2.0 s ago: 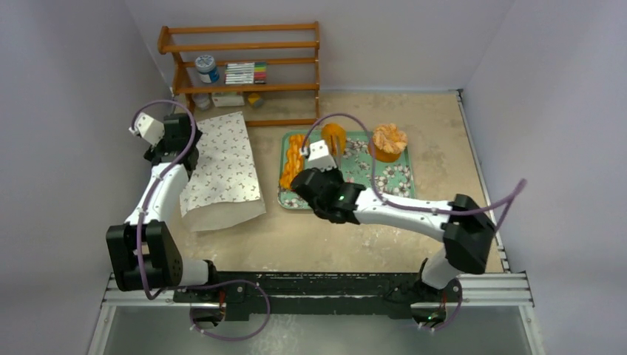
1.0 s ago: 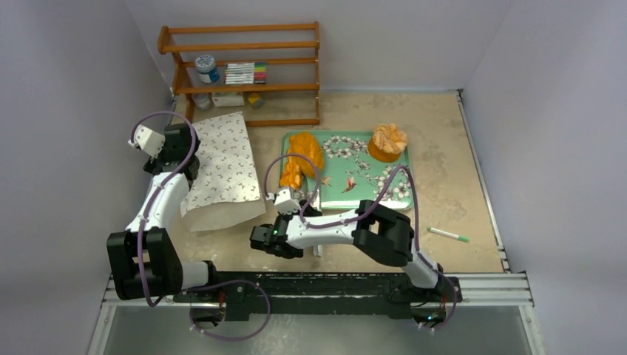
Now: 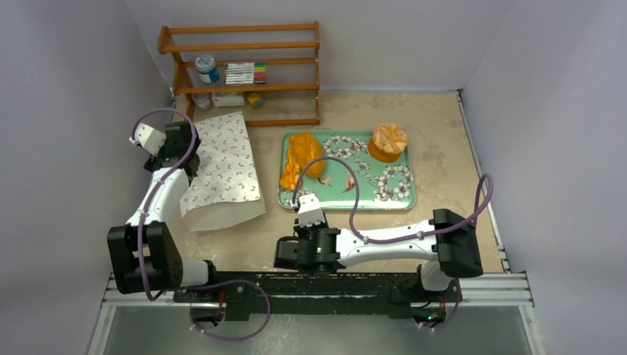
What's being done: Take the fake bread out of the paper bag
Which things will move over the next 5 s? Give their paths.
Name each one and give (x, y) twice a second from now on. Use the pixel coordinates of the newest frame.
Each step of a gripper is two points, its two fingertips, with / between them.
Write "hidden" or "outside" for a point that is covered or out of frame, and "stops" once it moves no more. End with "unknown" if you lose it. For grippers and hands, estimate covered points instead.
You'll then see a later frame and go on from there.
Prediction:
metal tongs: (313, 240) (307, 264) (288, 263) (256, 245) (240, 227) (230, 205) (223, 197) (218, 191) hidden hidden hidden
robot's right gripper: (313, 232)/(321, 229) (306, 253)/(314, 250) (287, 264)/(295, 259) (253, 245)/(260, 240) (239, 235)/(246, 229) (226, 210)/(234, 203) (223, 205)/(233, 197) (211, 196)/(224, 187) (218, 201)/(236, 188) (216, 210)/(233, 197) (225, 206)/(231, 201)

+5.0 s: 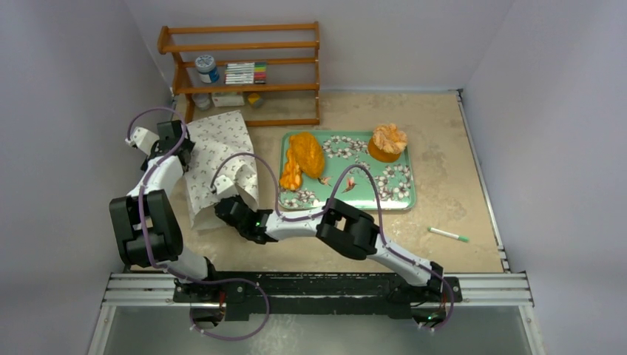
patterned white paper bag: (221, 171) (225, 172) (230, 177) (230, 184) (228, 187) (235, 181) (242, 173) (246, 168) stops
robot's left gripper: (169, 174)/(182, 150) (169, 174)/(182, 151) (170, 175)/(183, 152) (175, 175)/(188, 152) (182, 168)/(196, 146) (187, 166)/(203, 145) (193, 156)/(211, 135) (195, 155)/(214, 135) (206, 159)/(225, 142) (212, 154)/(231, 137) (215, 153)/(234, 136)
robot's right gripper: (225, 206)/(231, 201) (229, 208)/(235, 203) (235, 222)/(241, 216) (256, 240)/(262, 234) (268, 255)/(274, 248) (272, 251)/(278, 244) (280, 226)/(286, 219) (267, 198)/(272, 192) (266, 213)/(272, 206) (280, 237)/(286, 230) (290, 245)/(297, 238)

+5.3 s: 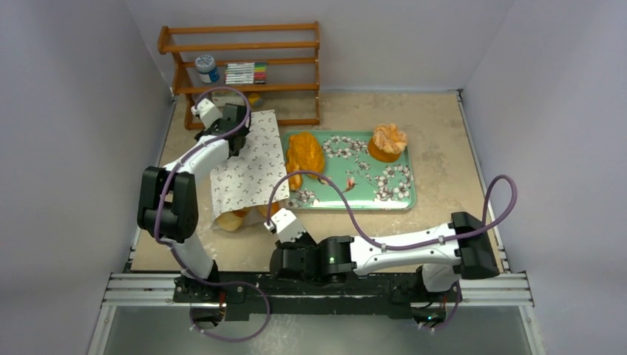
long orange bread loaf: (265, 204) (275, 225) (284, 249) (294, 291) (293, 293) (287, 288) (284, 285) (284, 285) (284, 284) (285, 278) (281, 267)
metal tongs: (290, 242) (301, 256) (311, 266) (314, 259) (327, 276) (331, 289) (330, 287) (328, 279) (328, 285) (322, 285) (312, 280)
robot's right gripper: (295, 251)/(302, 245) (306, 270)/(314, 263) (314, 282)/(321, 275) (312, 267)/(318, 261) (321, 282)/(331, 274) (325, 296)/(335, 289) (325, 287)/(335, 282) (321, 283)/(331, 280) (323, 289)/(334, 285) (317, 288)/(328, 284) (307, 284)/(318, 280)

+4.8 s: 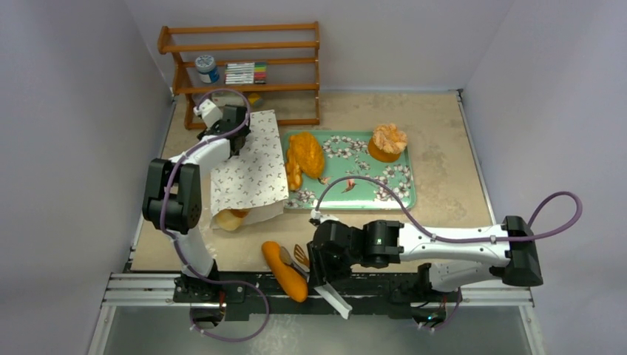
metal tongs: (316, 281) (311, 279) (311, 281) (313, 278) (314, 267) (314, 255) (318, 262) (321, 270) (325, 272) (323, 257) (318, 254)
robot's left gripper: (218, 148)/(237, 132) (216, 149)/(235, 132) (216, 149)/(235, 132) (216, 151)/(235, 134) (215, 151)/(233, 133) (207, 144)/(227, 125) (205, 142)/(225, 122) (233, 165)/(258, 152) (247, 186)/(273, 174) (246, 188)/(273, 177) (238, 180)/(265, 166)
robot's right gripper: (310, 285)/(322, 282) (306, 284)/(316, 279) (309, 289)/(318, 281) (315, 288)/(315, 288) (316, 270)/(316, 270) (315, 260)/(316, 259) (319, 270)/(323, 266) (322, 277)/(326, 273) (324, 279)/(330, 273) (322, 262)/(327, 257) (318, 253)/(321, 250)

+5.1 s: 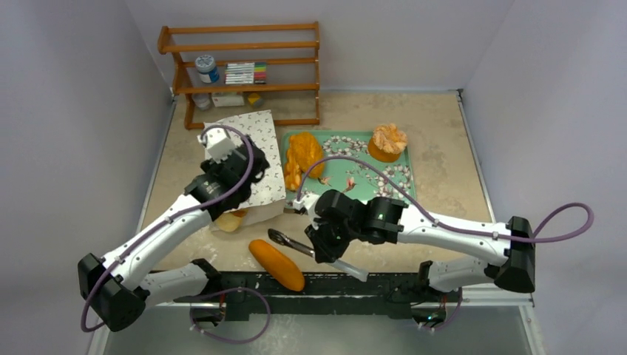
long orange bread loaf: (276, 265) (276, 265) (277, 260) (276, 234) (278, 215) (277, 217) (276, 222) (278, 222) (279, 221) (281, 222) (283, 228)
metal tongs: (317, 254) (311, 291) (321, 289) (319, 262) (309, 238) (301, 233) (303, 236) (313, 240) (320, 246) (325, 248) (326, 247)
pale yellow bread roll: (227, 220) (227, 220) (227, 220) (228, 220) (238, 214) (243, 211) stops
robot's left gripper: (231, 171)/(257, 156) (204, 149)/(227, 130) (203, 147)/(226, 128) (203, 146)/(226, 126) (203, 146)/(226, 126) (202, 145)/(225, 125) (203, 145)/(225, 125) (203, 148)/(226, 129) (203, 150)/(226, 130) (203, 154)/(226, 134) (203, 155)/(225, 136)
robot's right gripper: (317, 260)/(320, 256) (310, 293)/(311, 288) (321, 291)/(323, 286) (326, 268)/(328, 264) (311, 234)/(314, 231) (302, 237)/(304, 233) (301, 240)/(304, 236) (317, 247)/(322, 240) (322, 254)/(330, 244) (327, 252)/(335, 241) (328, 252)/(336, 241)

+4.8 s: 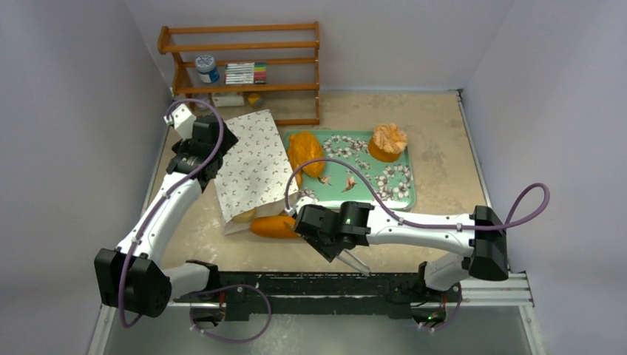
long orange bread loaf: (283, 228) (282, 228) (262, 243) (263, 243) (264, 244) (257, 244) (251, 241) stops
metal tongs: (326, 247) (325, 247) (310, 263) (310, 262) (312, 264) (309, 266) (301, 268) stops
robot's left gripper: (203, 155)/(226, 136) (202, 156)/(225, 137) (203, 157)/(225, 138) (203, 157)/(225, 138) (203, 157)/(225, 138) (203, 157)/(225, 138) (204, 159)/(226, 140) (205, 163)/(227, 144) stops
robot's right gripper: (327, 251)/(336, 240) (325, 253)/(333, 242) (308, 265)/(314, 255) (308, 264)/(315, 254) (311, 266)/(319, 254) (308, 269)/(315, 255) (299, 262)/(307, 249) (306, 269)/(316, 252) (302, 277)/(315, 253) (305, 283)/(316, 261) (309, 274)/(313, 268)

